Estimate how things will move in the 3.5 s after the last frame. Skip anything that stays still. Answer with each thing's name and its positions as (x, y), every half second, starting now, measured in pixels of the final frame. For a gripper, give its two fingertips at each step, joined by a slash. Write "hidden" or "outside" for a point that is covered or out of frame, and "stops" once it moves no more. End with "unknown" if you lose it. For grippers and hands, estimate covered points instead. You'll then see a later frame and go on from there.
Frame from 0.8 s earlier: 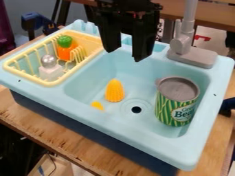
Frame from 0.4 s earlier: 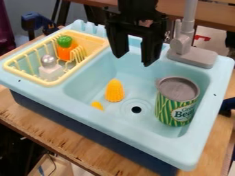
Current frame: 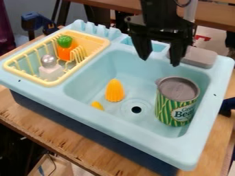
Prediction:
green beans can: (177, 101) (177, 101) (175, 104) (170, 109) (166, 115) (164, 117) (163, 119) (162, 121)
black robot gripper: (146, 59)/(174, 66) (158, 67)/(188, 72) (165, 77)/(195, 81) (163, 90)/(194, 95) (162, 104)/(192, 109) (150, 90)/(179, 94) (138, 76)/(166, 79) (129, 65)/(156, 68)

